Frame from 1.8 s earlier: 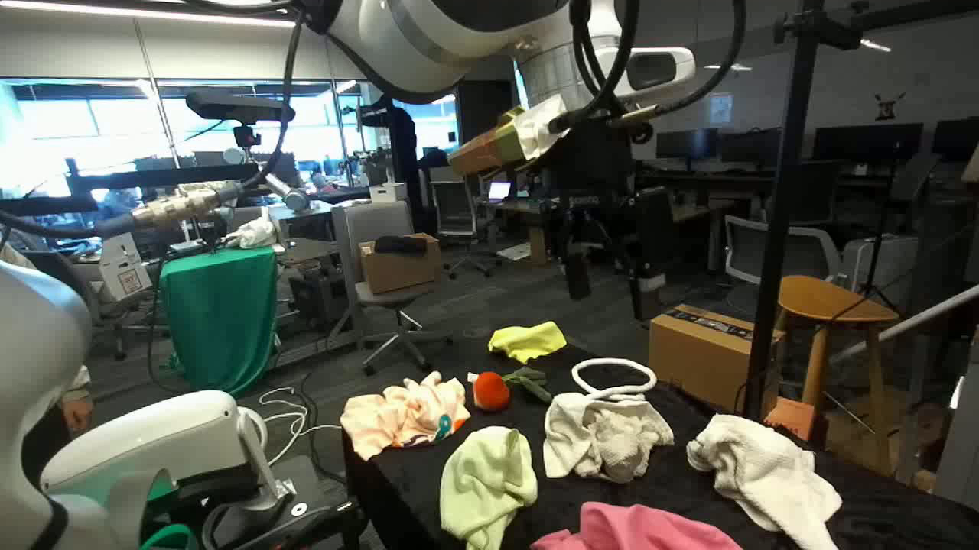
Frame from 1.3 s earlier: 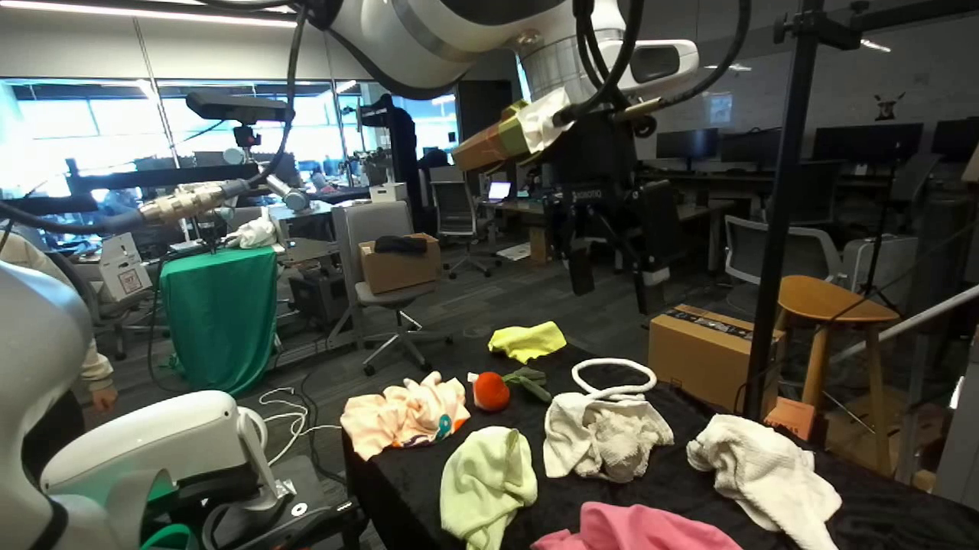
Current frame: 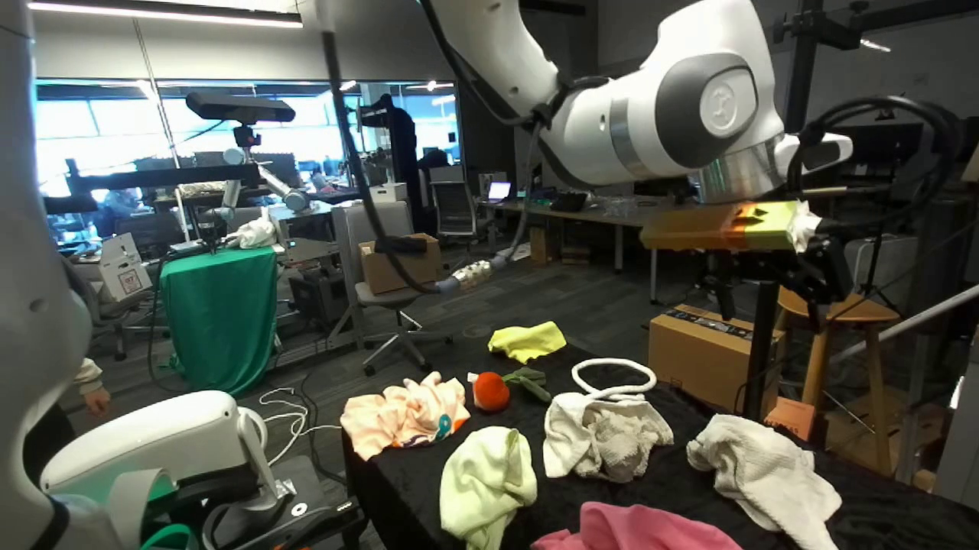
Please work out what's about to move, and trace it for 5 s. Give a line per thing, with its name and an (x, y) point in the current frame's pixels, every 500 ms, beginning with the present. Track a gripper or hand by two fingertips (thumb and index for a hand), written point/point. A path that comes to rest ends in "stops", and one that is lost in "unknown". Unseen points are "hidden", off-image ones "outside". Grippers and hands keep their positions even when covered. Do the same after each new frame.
white towel: (766, 475) (766, 475) (766, 475) (766, 475) (766, 475) (766, 475) (766, 476) (767, 478) (776, 460) (791, 422) (747, 396)
gripper: (819, 328)/(734, 318) (819, 359)/(740, 349) (801, 373)/(727, 362) (789, 410)/(722, 396) (779, 443)/(717, 423) (769, 454)/(709, 429) (779, 463)/(720, 438) (769, 472)/(734, 456) (762, 450)/(756, 447) (802, 395)/(793, 393) (802, 340)/(793, 339)

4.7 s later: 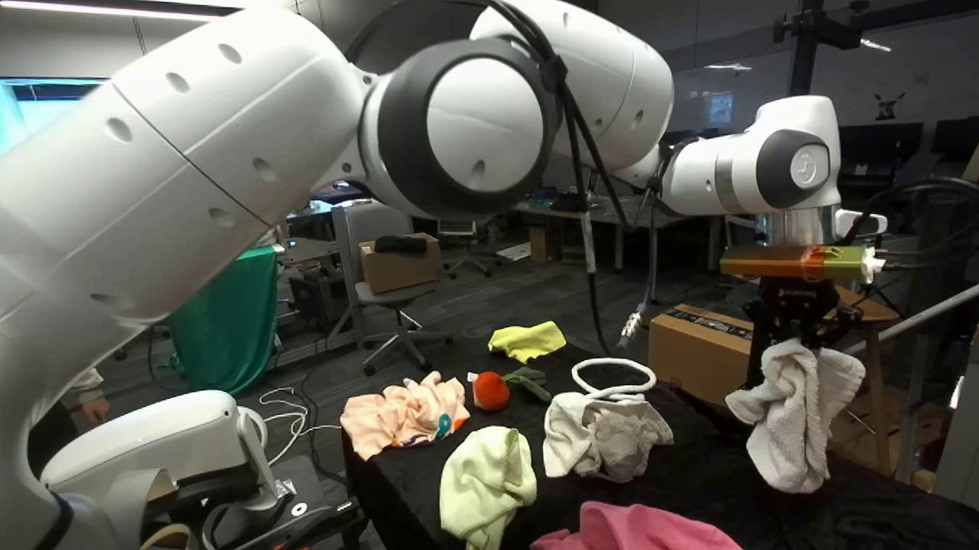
white towel: (795, 409) (722, 389) (649, 369) (580, 380) (571, 393) (563, 450) stops
human hand: (107, 412)/(101, 425) (115, 406)/(109, 418) (124, 400)/(117, 411) (127, 397)/(121, 409) (127, 399)/(121, 411) (123, 403)/(116, 415) (119, 409)/(111, 421) stops
gripper: (808, 373)/(799, 372) (789, 326)/(779, 325) (683, 307)/(675, 307) (587, 330)/(580, 330) (577, 342)/(567, 341) (597, 340)/(556, 335) (645, 377)/(587, 363) (668, 460)/(607, 430) (667, 529)/(607, 487) outside/(616, 520) outside/(626, 543)

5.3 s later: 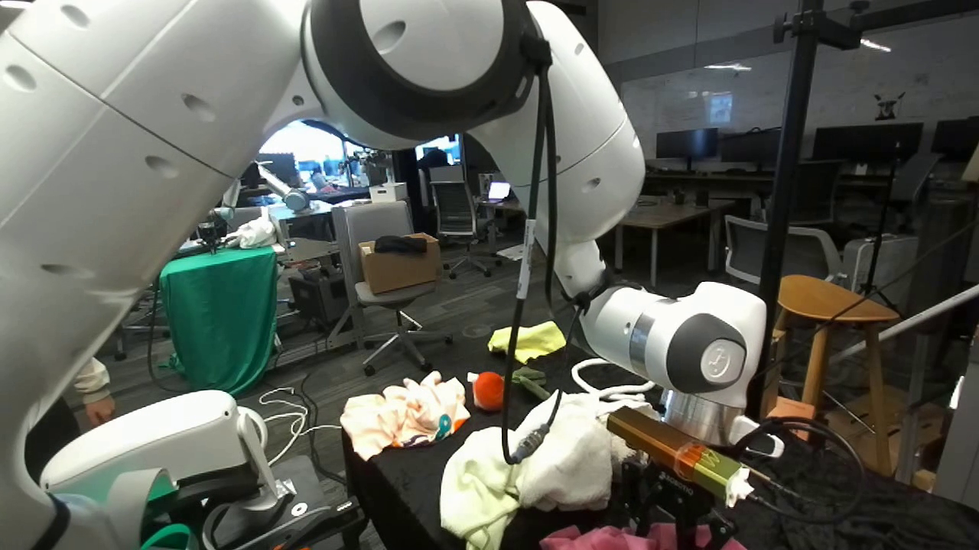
pink cloth: (641, 544) (655, 540) (669, 531) (684, 521) stops
gripper: outside outside/(656, 548) (690, 485)/(682, 482) (699, 376)/(692, 375) (672, 328)/(665, 328) (628, 320)/(622, 320) (643, 355)/(617, 356) (703, 452)/(640, 438) (726, 525)/(658, 491) outside/(648, 509) outside/(645, 521)

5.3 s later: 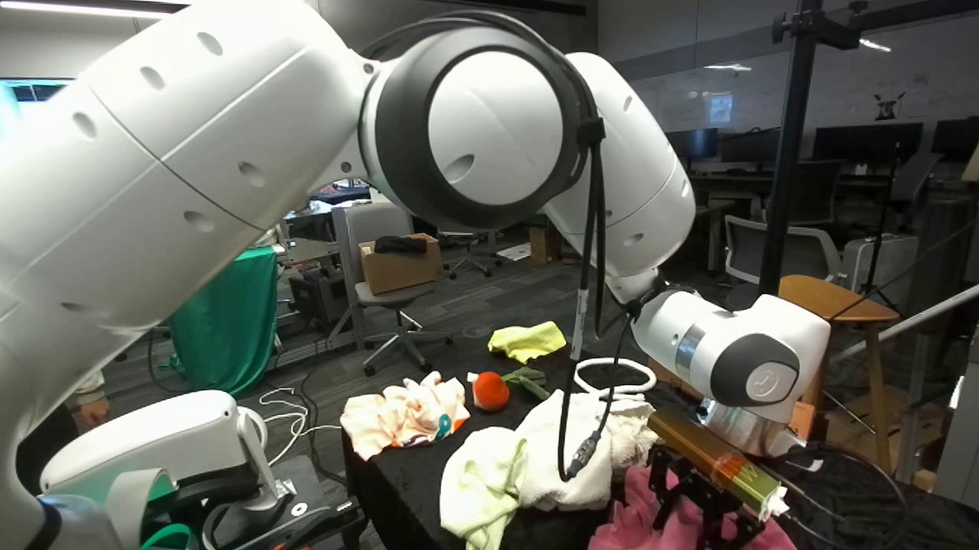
pink cloth: (688, 524) (691, 523) (704, 509) (731, 473) (684, 420) (647, 405) (627, 419) (607, 459) stops
human hand: (107, 414)/(99, 425) (107, 414)/(99, 425) (107, 414)/(99, 425) (107, 414)/(99, 425) (107, 410)/(99, 421) (106, 408)/(99, 419) (105, 409)/(97, 421) (101, 411)/(94, 423) (88, 411)/(80, 423) (98, 405)/(90, 417) (111, 397)/(103, 409)
gripper: outside/(659, 529) (684, 530)/(680, 526) (690, 478)/(684, 474) (700, 398)/(694, 397) (669, 332)/(664, 332) (618, 334)/(614, 334) (603, 341)/(597, 341) (621, 336)/(582, 334) (653, 306)/(597, 306) (648, 298)/(597, 305) (599, 285)/(555, 295)

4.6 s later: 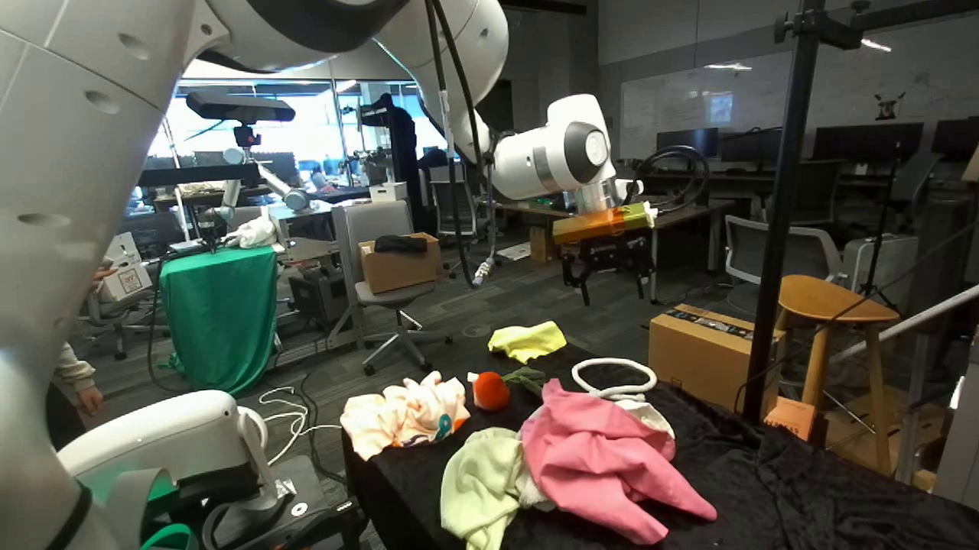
human hand: (101, 403)/(93, 416) (113, 395)/(106, 408) (125, 388)/(118, 400) (123, 387)/(115, 399) (118, 388)/(111, 400) (112, 388)/(104, 400) outside outside outside outside outside
gripper: (641, 296)/(592, 304) (589, 285)/(546, 295) (562, 287)/(522, 297) (555, 291)/(517, 300) (548, 300)/(513, 307) (549, 303)/(516, 309) (544, 302)/(510, 312) (540, 295)/(508, 307) (542, 296)/(511, 308) (543, 305)/(513, 318) (547, 311)/(516, 323)

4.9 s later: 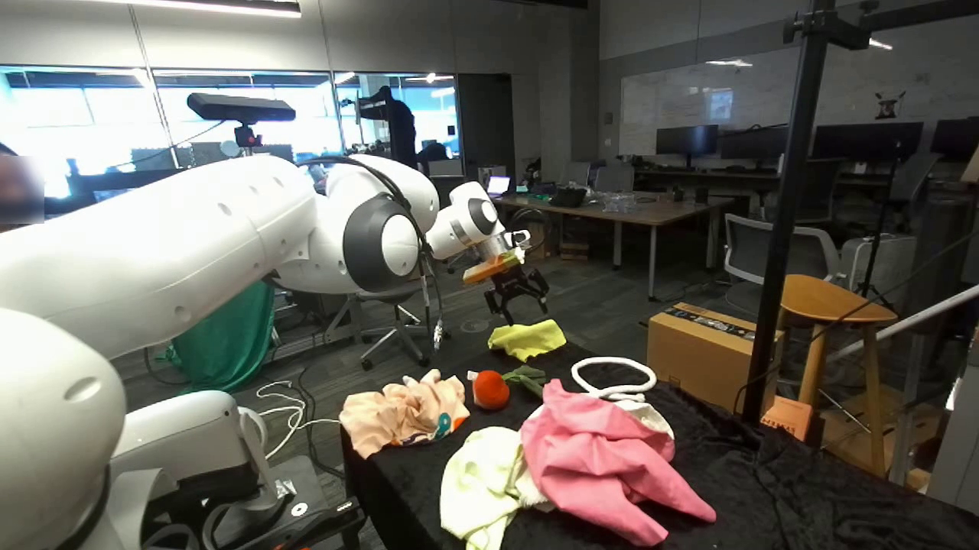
gripper: (546, 310)/(515, 322) (554, 311)/(522, 323) (570, 304)/(537, 316) (587, 303)/(552, 315) (592, 310)/(556, 322) (602, 323)/(565, 336) (599, 331)/(563, 345) (582, 334)/(546, 347) (570, 333)/(535, 347) (553, 329)/(520, 346) (545, 322)/(516, 340)

